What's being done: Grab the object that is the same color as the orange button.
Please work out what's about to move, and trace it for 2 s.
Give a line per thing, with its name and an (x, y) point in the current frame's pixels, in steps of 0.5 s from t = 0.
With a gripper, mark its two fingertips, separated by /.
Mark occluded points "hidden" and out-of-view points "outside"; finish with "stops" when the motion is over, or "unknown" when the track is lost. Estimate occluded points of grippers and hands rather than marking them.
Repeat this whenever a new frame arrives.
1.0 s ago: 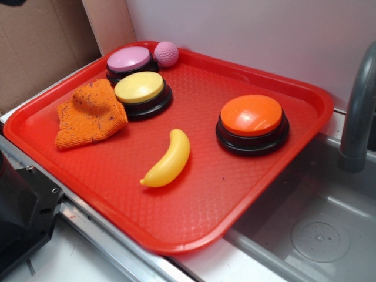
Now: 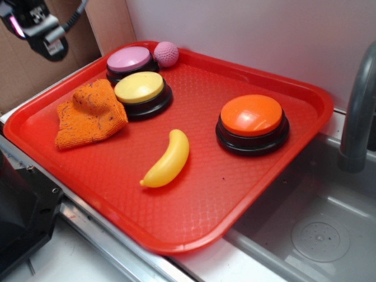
robot's right gripper: (33, 36)/(59, 51) (69, 67)/(84, 83) (85, 86)/(93, 107) (88, 93)/(94, 110) (95, 107)/(98, 115)

